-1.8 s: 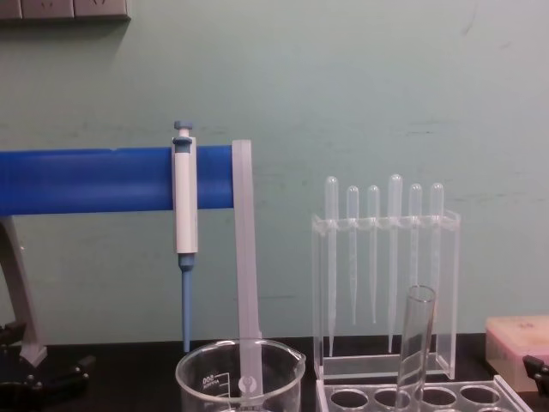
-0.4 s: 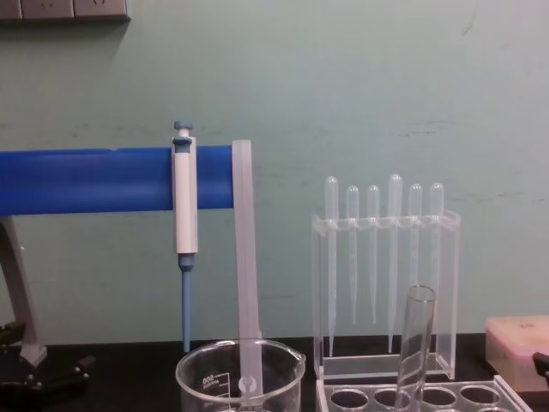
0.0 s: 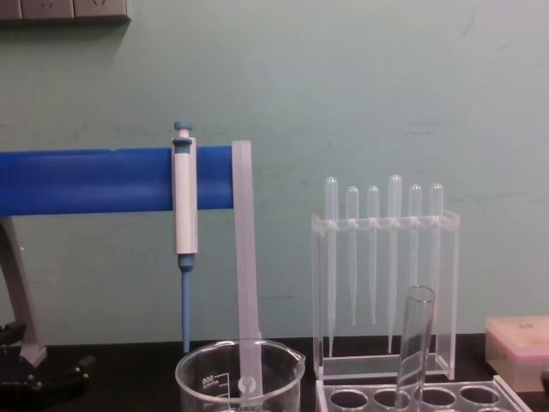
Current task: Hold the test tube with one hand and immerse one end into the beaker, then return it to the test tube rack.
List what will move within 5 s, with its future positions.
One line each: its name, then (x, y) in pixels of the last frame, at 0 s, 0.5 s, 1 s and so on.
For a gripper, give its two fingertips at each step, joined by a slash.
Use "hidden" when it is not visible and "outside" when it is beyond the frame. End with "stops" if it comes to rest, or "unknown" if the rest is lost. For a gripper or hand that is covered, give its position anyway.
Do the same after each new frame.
glass test tube: (410, 388) (410, 388) (410, 388) (410, 388) (411, 383) (413, 361) (415, 322) (415, 287) (380, 234) (306, 213) (256, 253)
robot's right gripper: outside outside/(526, 352) (389, 377)/(454, 317) (357, 350)/(415, 306) (379, 325)/(405, 305) (391, 292)/(408, 281) (396, 241)/(412, 234) (395, 213)/(411, 207) (371, 146)/(386, 141) (279, 123)/(297, 119) (214, 160)/(233, 155)

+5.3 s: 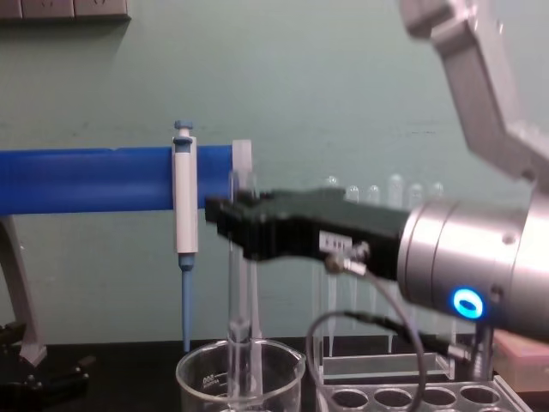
glass test tube: (241, 292) (244, 347) (246, 359) stops
robot's right gripper: (215, 209)/(233, 203) (219, 277)/(236, 269) (222, 285)/(239, 277) stops

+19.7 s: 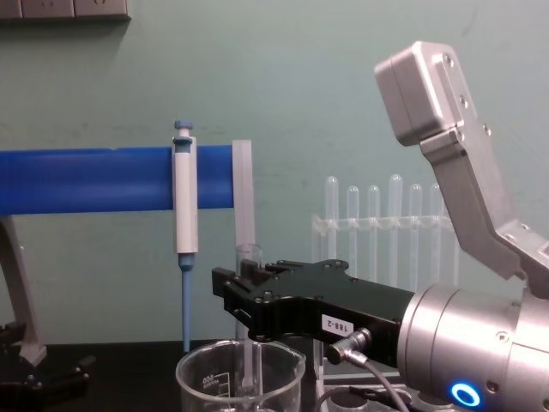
glass test tube: (247, 357) (247, 357) (247, 357) (247, 357) (247, 357) (247, 357) (247, 357) (249, 336) (274, 216) (348, 183) (389, 251)
robot's right gripper: (222, 281)/(240, 273) (222, 281)/(240, 273) (222, 281)/(240, 273) (222, 281)/(240, 273) (222, 281)/(240, 273) (222, 281)/(240, 273) (222, 281)/(240, 273) (222, 274)/(240, 267) (243, 127)/(261, 123) (335, 73)/(352, 70) (370, 169)/(387, 164)

